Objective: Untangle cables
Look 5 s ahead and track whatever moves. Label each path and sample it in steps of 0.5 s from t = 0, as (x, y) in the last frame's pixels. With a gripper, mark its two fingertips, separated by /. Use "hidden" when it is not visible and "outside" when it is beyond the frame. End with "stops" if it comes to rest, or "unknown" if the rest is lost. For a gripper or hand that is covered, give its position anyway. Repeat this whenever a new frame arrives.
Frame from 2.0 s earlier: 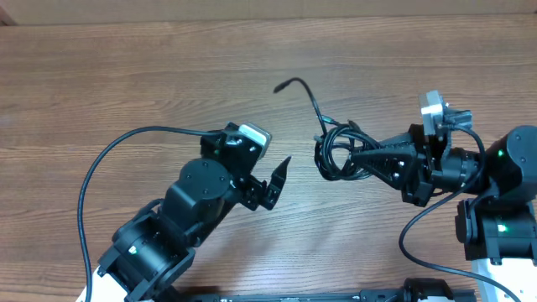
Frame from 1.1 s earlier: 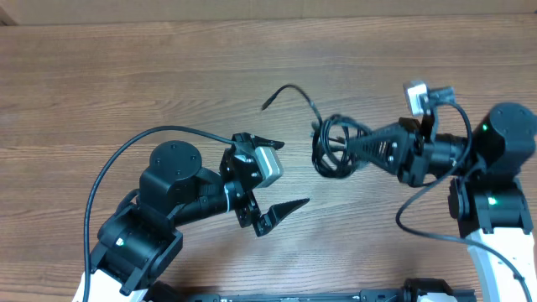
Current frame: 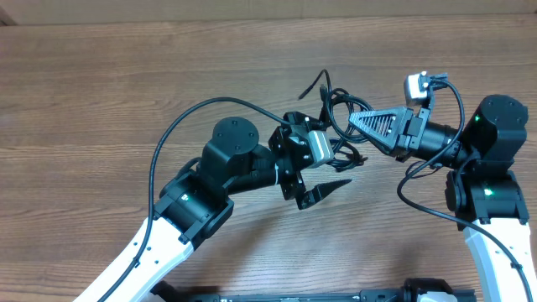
black cable bundle: (340, 126) (341, 127) (343, 127) (332, 121) (320, 113) (325, 113) (337, 114) (342, 115) (335, 112) (317, 105) (316, 104)
robot's left gripper: (331, 126)/(349, 179) (342, 132)/(358, 176) (355, 151)/(355, 152) (353, 148)/(353, 149) (322, 119)/(323, 119) (325, 115)/(326, 115) (347, 129)/(347, 129) (349, 128)/(349, 128) (331, 120)/(331, 121) (311, 113)/(311, 113) (314, 111)/(314, 111)
robot's right gripper: (350, 120)/(350, 120) (350, 121)/(350, 121) (349, 123)/(349, 123) (356, 118)/(354, 123) (355, 131)/(354, 128) (351, 146)/(350, 144) (352, 138)/(353, 139) (355, 143)/(355, 143) (365, 148)/(365, 148) (376, 149)/(376, 149) (350, 149)/(356, 155)

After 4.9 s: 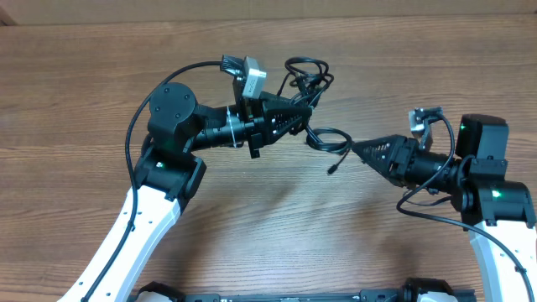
black cable bundle: (315, 105) (321, 103) (326, 103) (342, 107) (342, 115) (340, 122) (333, 126) (324, 129) (315, 133) (301, 125) (287, 117)
robot's left gripper: (311, 110)/(311, 110) (320, 112)/(320, 112) (329, 113)/(329, 113) (348, 125)/(348, 125) (335, 131)/(335, 132) (325, 137)/(325, 137) (308, 155)/(308, 155) (298, 157)/(298, 158) (275, 139)/(275, 140) (247, 116)/(247, 116) (224, 97)/(224, 97)
robot's right gripper: (354, 149)/(361, 155) (349, 150)/(352, 156) (350, 144)/(352, 150) (355, 137)/(355, 137) (363, 138)/(363, 138) (379, 138)/(379, 139) (395, 135)/(395, 135) (395, 135)/(395, 135) (401, 135)/(402, 135) (404, 138)/(404, 138) (405, 138)/(405, 138)

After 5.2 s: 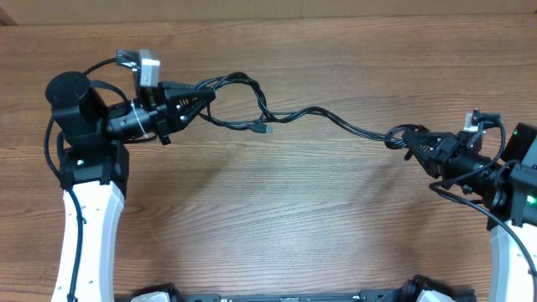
black cable bundle: (281, 113) (274, 110) (277, 122) (302, 137) (335, 142) (333, 143) (322, 155) (310, 168) (313, 165) (309, 163) (315, 158)
robot's left gripper: (212, 93)/(212, 93) (197, 89)/(197, 89) (171, 86)/(171, 86) (153, 77)/(172, 98) (229, 96)/(235, 132) (300, 122)/(319, 156) (320, 131)/(340, 174) (329, 158)/(329, 158) (324, 156)/(324, 156) (321, 152)/(322, 153) (323, 146)/(323, 146)
robot's right gripper: (405, 138)/(405, 138) (405, 138)/(405, 138) (403, 138)/(403, 138) (408, 138)/(408, 138) (403, 128)/(403, 128) (392, 136)/(392, 136) (367, 147)/(367, 147) (351, 150)/(352, 150) stops

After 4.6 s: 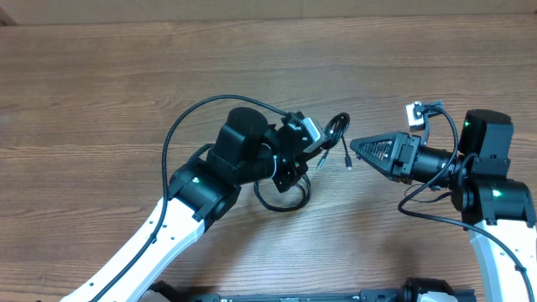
black cable bundle: (306, 161) (317, 157) (323, 153) (313, 146) (303, 138) (316, 148) (330, 156) (333, 160) (331, 167) (327, 171) (322, 173)
robot's left gripper: (319, 150)/(319, 150) (327, 146)/(327, 146) (338, 154)/(339, 154) (335, 148)/(335, 148) (302, 122)/(302, 122) (327, 143)/(327, 143) (343, 161)/(343, 161) (346, 163)/(347, 163) (331, 145)/(331, 145) (320, 138)/(320, 138) (300, 140)/(300, 140)
robot's right gripper: (352, 146)/(356, 151) (352, 147)/(355, 150) (352, 148)/(355, 148) (353, 149)/(353, 149) (348, 168)/(348, 168) (346, 173)/(351, 160) (348, 162)/(353, 156) (352, 158)/(352, 158) (351, 164)/(351, 164) (350, 170)/(350, 170) (348, 175)/(349, 175)

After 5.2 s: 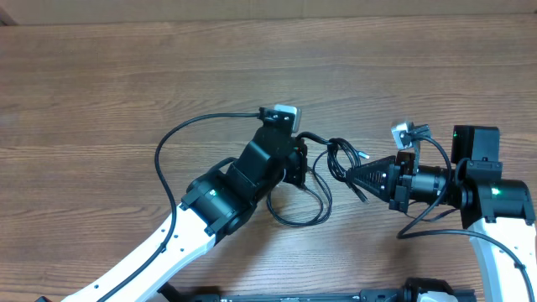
black cable bundle: (320, 174) (285, 159) (309, 169) (324, 176) (329, 178) (327, 183) stops
robot's left gripper: (299, 140)/(299, 140) (277, 125)/(278, 125) (319, 156)/(319, 156) (333, 172)/(334, 172) (340, 170)/(340, 170) (341, 166)/(341, 166) (317, 155)/(317, 155) (301, 151)/(301, 151) (328, 161)/(328, 161) (335, 170)/(335, 170) (333, 170)/(333, 170)
robot's right gripper: (348, 175)/(348, 175) (346, 185)/(347, 179) (344, 182)/(353, 164) (345, 179)/(354, 165) (345, 188)/(348, 168) (338, 189)/(338, 179) (338, 186)/(338, 181) (338, 187)/(338, 186) (337, 193)/(338, 173) (336, 189)/(343, 172) (336, 188)/(345, 172)

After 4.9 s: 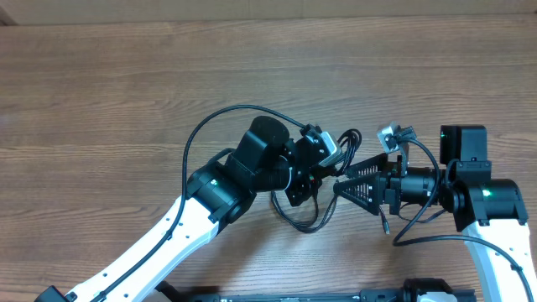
black cable bundle: (326, 183) (321, 185) (324, 188) (327, 191) (329, 195) (331, 199) (328, 204) (326, 209) (321, 211) (316, 212) (310, 214)
robot's left gripper: (334, 170)/(334, 170) (328, 168)/(328, 168) (329, 170)/(330, 170) (340, 176)/(340, 176) (342, 176)/(342, 176) (338, 181)/(338, 181) (333, 190)/(333, 190) (327, 198)/(327, 199) (329, 208)/(329, 208) (311, 204)/(311, 204) (302, 195)/(302, 195)
robot's right gripper: (336, 188)/(344, 172) (336, 189)/(347, 172) (337, 188)/(348, 173) (338, 184)/(343, 175) (336, 184)/(336, 184) (335, 185)/(335, 185) (335, 184)/(335, 184) (334, 182)/(334, 182) (333, 177)/(333, 177) (336, 166)/(336, 166) (353, 160)/(353, 160)

